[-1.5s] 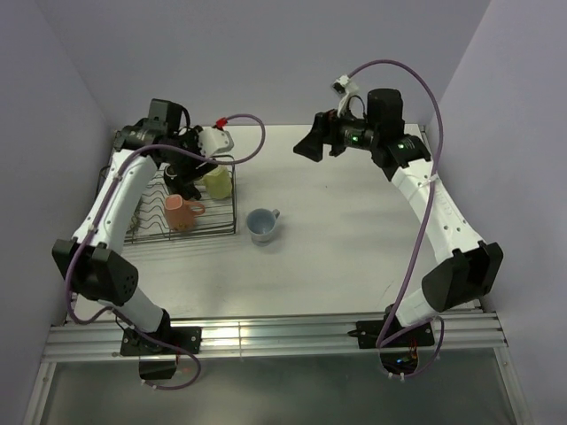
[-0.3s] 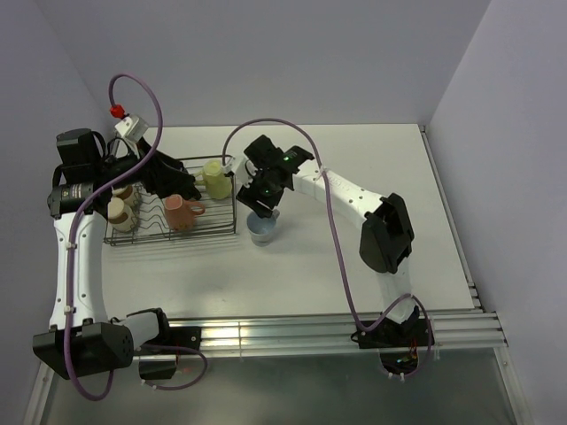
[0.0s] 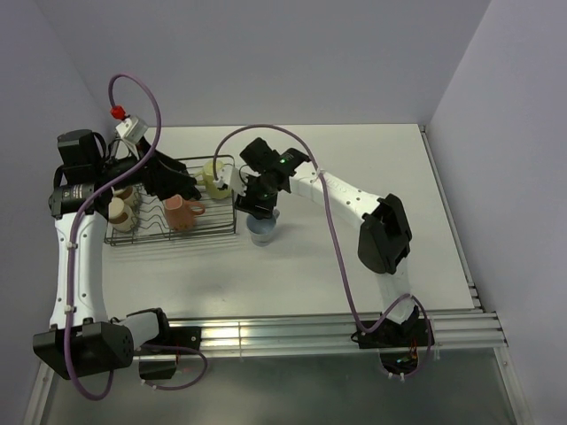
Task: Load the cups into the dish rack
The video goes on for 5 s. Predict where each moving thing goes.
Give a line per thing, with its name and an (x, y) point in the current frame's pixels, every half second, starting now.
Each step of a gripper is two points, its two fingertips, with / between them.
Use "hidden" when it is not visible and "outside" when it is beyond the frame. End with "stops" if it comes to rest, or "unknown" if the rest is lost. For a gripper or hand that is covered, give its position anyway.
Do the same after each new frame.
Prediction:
pale blue footed mug: (262, 226) (263, 227) (264, 228) (268, 195) (257, 117) (240, 101) (226, 103) (217, 104) (214, 103) stops
robot's left gripper: (185, 166)/(196, 179) (186, 166)/(196, 179) (184, 163)/(194, 174) (185, 162)/(194, 172) (189, 156)/(194, 164) (220, 150)/(217, 158) (225, 124)/(224, 133) (231, 122)/(229, 130) stops
robot's right gripper: (258, 219)/(260, 202) (259, 221)/(257, 204) (262, 224)/(261, 216) (270, 196)/(270, 195) (265, 107)/(266, 107) (255, 98)/(255, 99) (234, 102)/(234, 102) (227, 105)/(227, 105) (224, 105)/(223, 106) (223, 105)/(223, 106) (223, 109)/(222, 114)

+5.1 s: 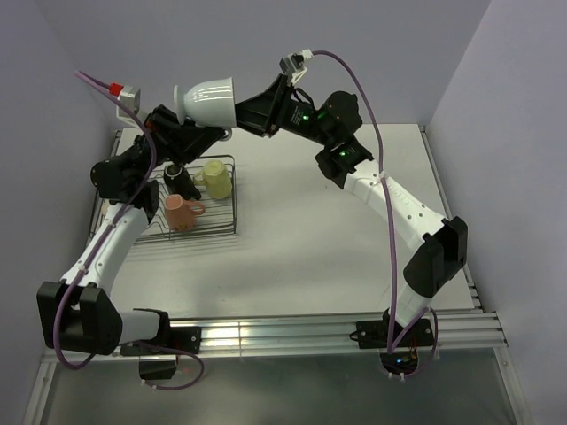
pale blue footed mug: (206, 104) (201, 130) (200, 158) (206, 181) (210, 188) (212, 194) (212, 197) (213, 200) (211, 201) (212, 205) (214, 208)
robot's left gripper: (222, 126)/(222, 128) (198, 146)/(200, 148) (191, 177)/(194, 179) (196, 194)/(198, 196) (199, 203)/(201, 205) (201, 209)/(203, 211) (201, 211)/(203, 213) (200, 213)/(202, 214) (199, 209)/(201, 211) (200, 216)/(202, 219) (200, 218)/(202, 221)
robot's right gripper: (224, 110)/(224, 115) (267, 116)/(274, 125) (276, 129)/(286, 129) (276, 133)/(287, 131) stops

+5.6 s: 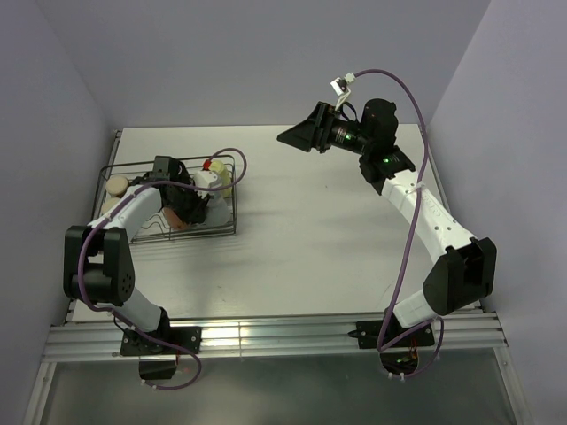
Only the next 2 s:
robot's left gripper: (201, 217)/(204, 220) (202, 218)/(205, 221) (202, 215)/(208, 221) (197, 203)/(203, 211) (199, 169)/(220, 191)
robot's right gripper: (278, 136)/(290, 136) (278, 136)/(290, 136) (278, 136)/(290, 136) (279, 139)/(290, 138) (293, 149)/(312, 142)

